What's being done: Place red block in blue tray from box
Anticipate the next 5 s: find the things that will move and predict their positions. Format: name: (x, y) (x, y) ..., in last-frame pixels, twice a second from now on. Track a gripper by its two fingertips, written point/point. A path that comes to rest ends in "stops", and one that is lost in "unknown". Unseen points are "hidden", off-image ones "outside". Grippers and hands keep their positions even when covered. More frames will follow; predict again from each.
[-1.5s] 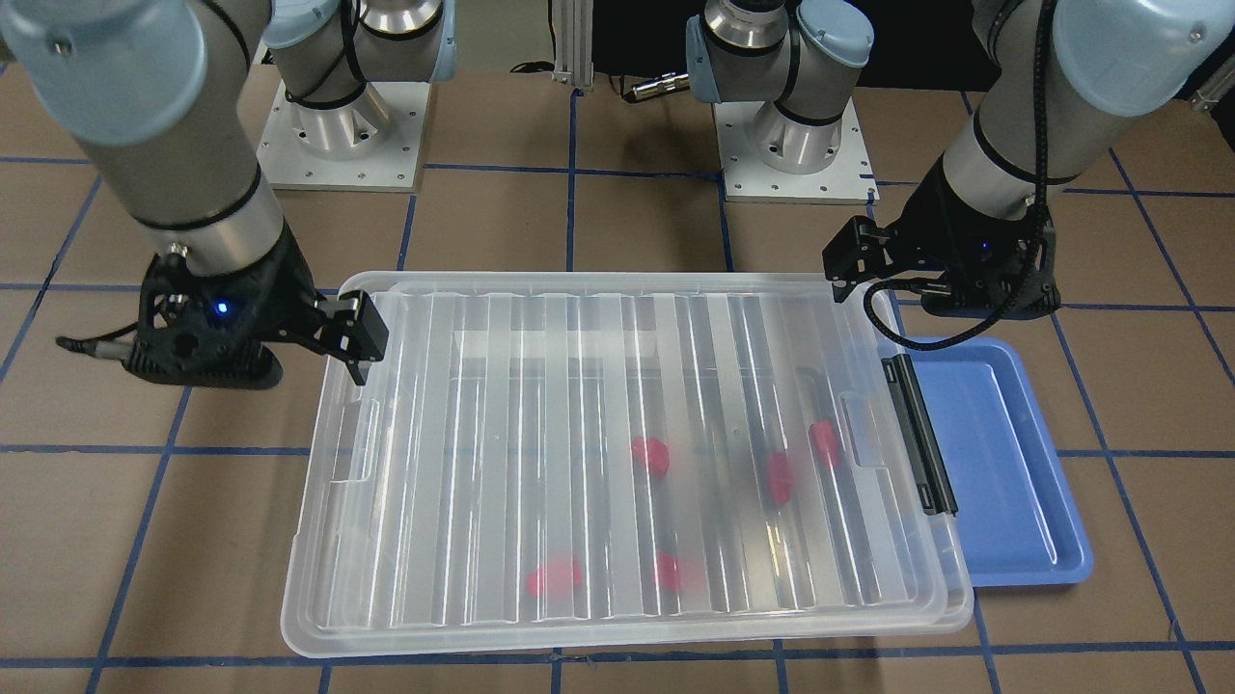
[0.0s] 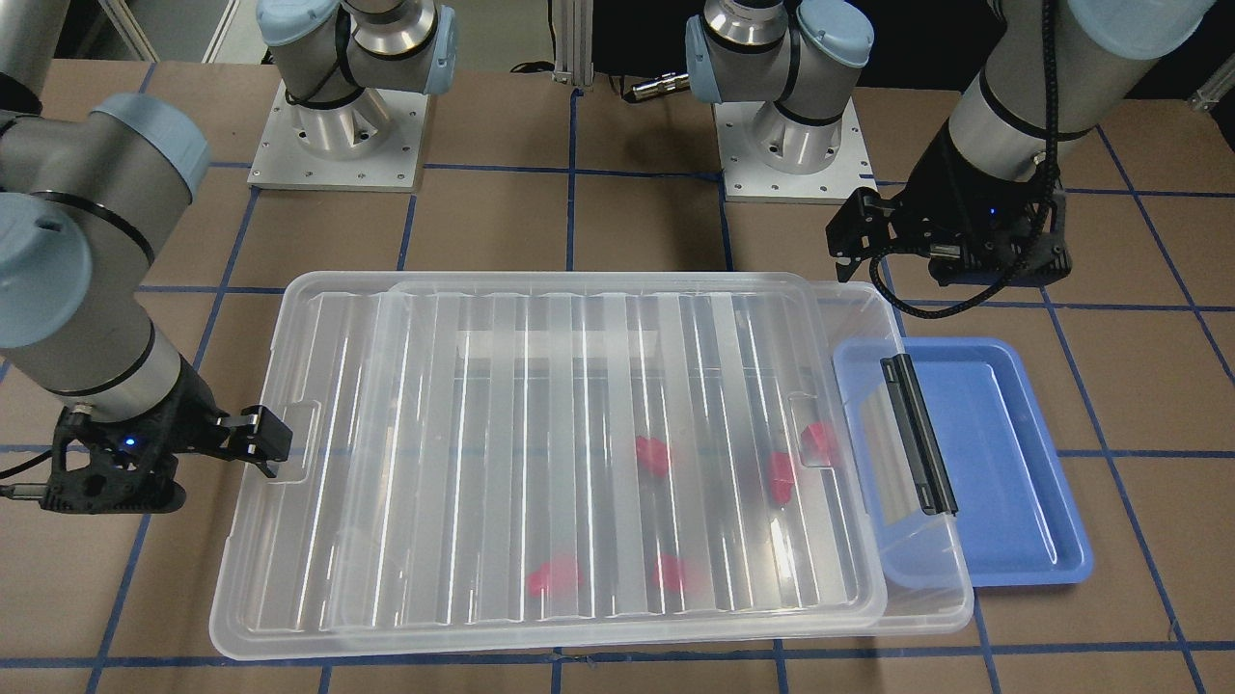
clear plastic box lid: (548, 459) (493, 457) (438, 455) (423, 455) stops
robot's left gripper: (933, 279)/(843, 275) (932, 310)/(842, 307) (908, 361)/(836, 358) (871, 399)/(818, 397) (846, 414)/(805, 412) (829, 430)/(790, 428) (817, 443)/(779, 441) (803, 456)/(766, 454) (799, 463)/(762, 460) (795, 462)/(759, 459) (788, 462)/(764, 460)
robot's right gripper: (271, 464)/(177, 467) (184, 456)/(89, 453) (143, 448)/(47, 444) (126, 446)/(30, 441) (116, 442)/(17, 437) (114, 374)/(2, 370) (174, 274)/(60, 267) (341, 264)/(235, 255) (362, 267)/(258, 258) stops

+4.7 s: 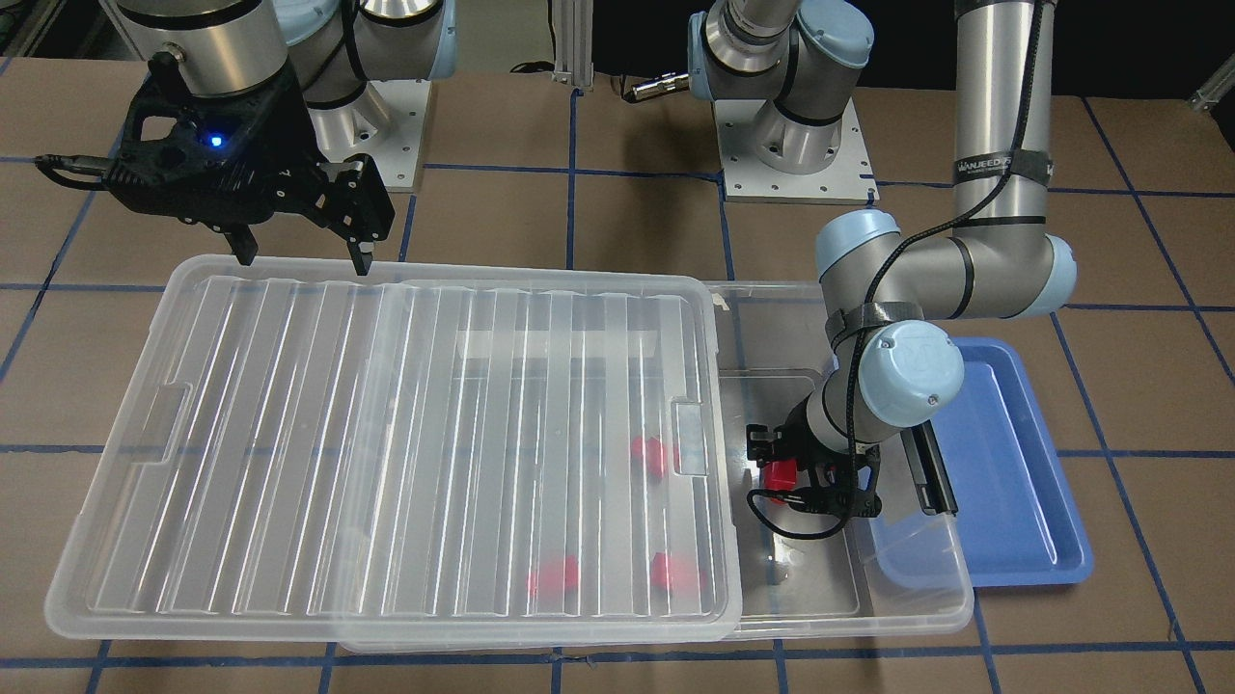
red block: (780, 476) (782, 477) (799, 467) (844, 434) (893, 419) (946, 429) (1000, 440) (1001, 451) (978, 459) (971, 458) (967, 457)
robot's left gripper: (794, 462)/(759, 459) (785, 462)/(767, 461) (797, 462)/(777, 460) (834, 426)/(812, 424) (927, 389)/(902, 388) (1082, 386)/(1060, 384) (1051, 415)/(1033, 413) (999, 439)/(982, 437) (982, 446)/(966, 444) (978, 446)/(961, 444) (1010, 443)/(955, 435)
robot's right gripper: (360, 265)/(255, 257) (360, 265)/(255, 257) (360, 265)/(255, 257) (360, 265)/(255, 256) (360, 264)/(255, 256) (360, 264)/(255, 256) (359, 264)/(254, 256) (359, 264)/(254, 255) (359, 263)/(255, 255) (348, 270)/(243, 262) (170, 314)/(60, 312)

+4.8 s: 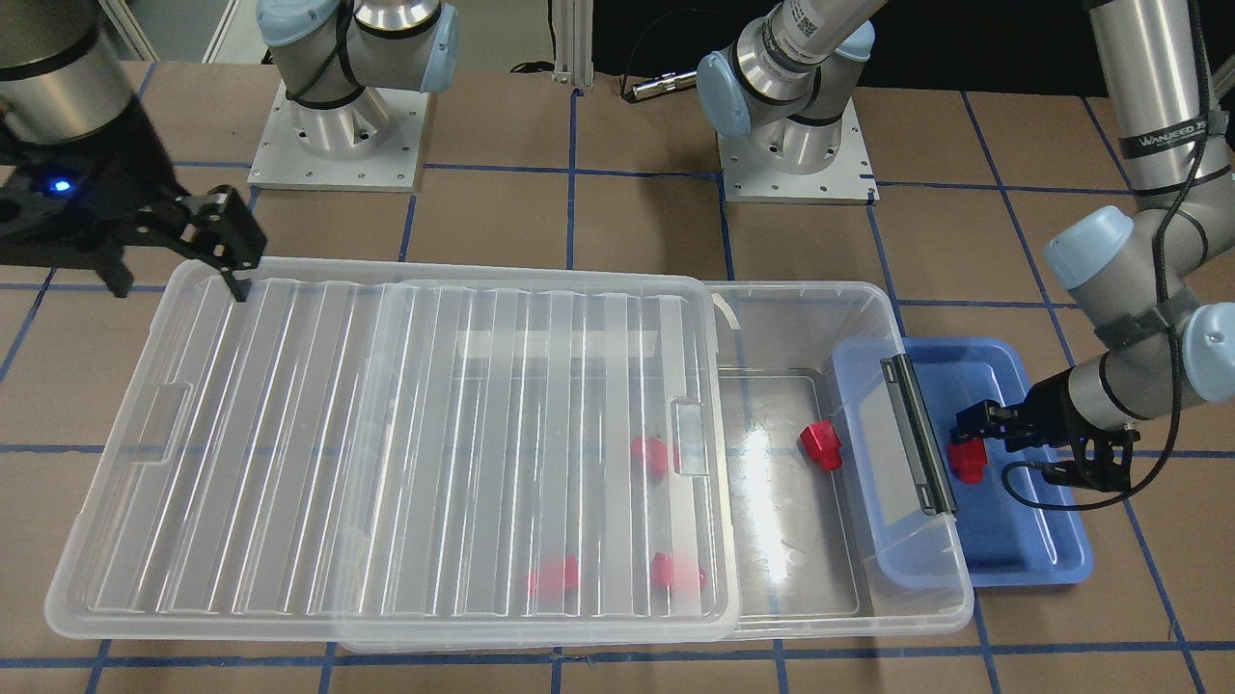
clear plastic box lid: (417, 455) (417, 455) (417, 455) (446, 455) (482, 456) (518, 457) (570, 457) (606, 457) stops
robot's left gripper: (993, 445)/(955, 440) (1046, 434)/(981, 425) (1097, 383)/(1018, 374) (1042, 315)/(952, 310) (1001, 264)/(910, 267) (927, 267)/(838, 265) (921, 251)/(831, 248) stops
robot's right gripper: (240, 293)/(130, 290) (106, 375)/(1, 378) (107, 421)/(7, 430) (115, 424)/(17, 433) (152, 426)/(60, 436) (212, 423)/(123, 431) (291, 420)/(203, 426) (304, 421)/(215, 427) (269, 353)/(167, 355) (298, 260)/(195, 256) (306, 255)/(204, 250)

